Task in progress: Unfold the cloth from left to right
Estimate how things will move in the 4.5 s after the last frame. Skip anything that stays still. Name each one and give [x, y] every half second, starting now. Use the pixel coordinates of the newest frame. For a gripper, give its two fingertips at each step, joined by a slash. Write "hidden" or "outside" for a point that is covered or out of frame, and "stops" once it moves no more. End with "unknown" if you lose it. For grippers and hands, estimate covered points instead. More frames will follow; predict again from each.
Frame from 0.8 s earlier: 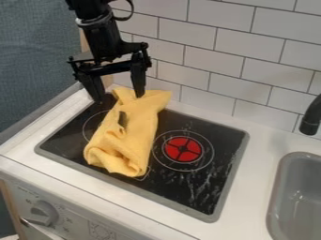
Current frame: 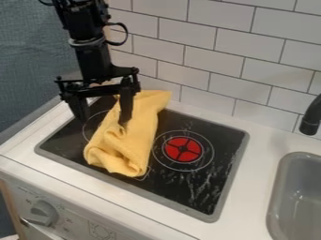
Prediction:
yellow cloth: [128, 132] [128, 132] [129, 133] [130, 135] [141, 139] [164, 146] [175, 151] [175, 151] [176, 152] [176, 154]
black robot gripper: [84, 123]/[126, 120] [90, 132]/[129, 131] [107, 132]/[129, 134] [126, 131]/[139, 130] [158, 127]/[167, 125] [208, 131]/[218, 129] [229, 174]/[242, 170] [228, 172]/[245, 171] [222, 160]/[254, 163] [217, 149]/[264, 154]

